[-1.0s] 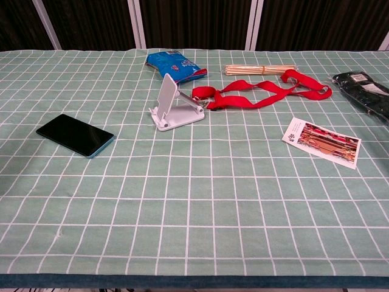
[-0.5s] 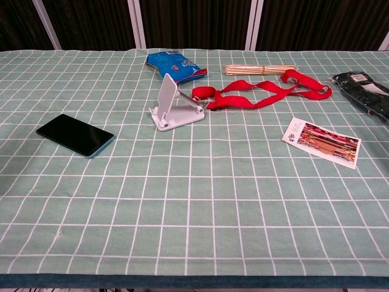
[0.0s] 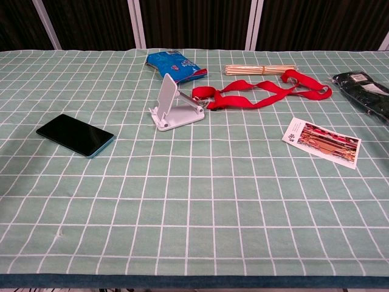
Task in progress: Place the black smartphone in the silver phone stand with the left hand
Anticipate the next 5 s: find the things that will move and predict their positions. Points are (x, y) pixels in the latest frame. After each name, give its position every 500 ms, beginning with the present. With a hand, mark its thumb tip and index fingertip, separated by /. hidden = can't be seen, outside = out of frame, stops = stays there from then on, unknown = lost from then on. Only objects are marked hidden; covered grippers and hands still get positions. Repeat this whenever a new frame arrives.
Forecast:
black smartphone: (75, 136) (75, 136) (75, 136) (75, 136) (75, 136) (75, 136) (74, 137) (74, 135) (76, 122) (102, 88) (133, 68)
left robot hand: outside (0, 103)/(9, 60) (15, 132)/(53, 91) (36, 145)/(76, 110) (54, 150)/(90, 118) (58, 152)/(92, 124) (62, 150)/(91, 126) (62, 149)/(91, 124) (64, 137)/(92, 111) (96, 107)/(109, 76) (136, 82)/(134, 57)

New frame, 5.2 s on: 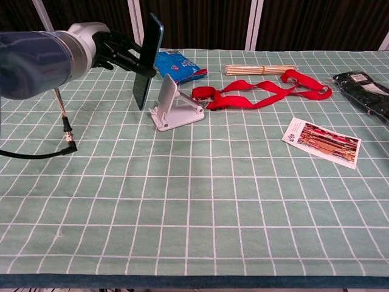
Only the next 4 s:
black smartphone: (148, 63) (162, 72) (165, 78) (166, 79) (165, 80) (163, 82) stops
left robot hand: (154, 73)/(146, 54) (170, 82)/(160, 63) (173, 87)/(162, 67) (173, 89)/(163, 68) (172, 90)/(162, 68) (170, 92)/(160, 71) (170, 95)/(161, 72) (158, 96)/(157, 72) (151, 94)/(143, 63)

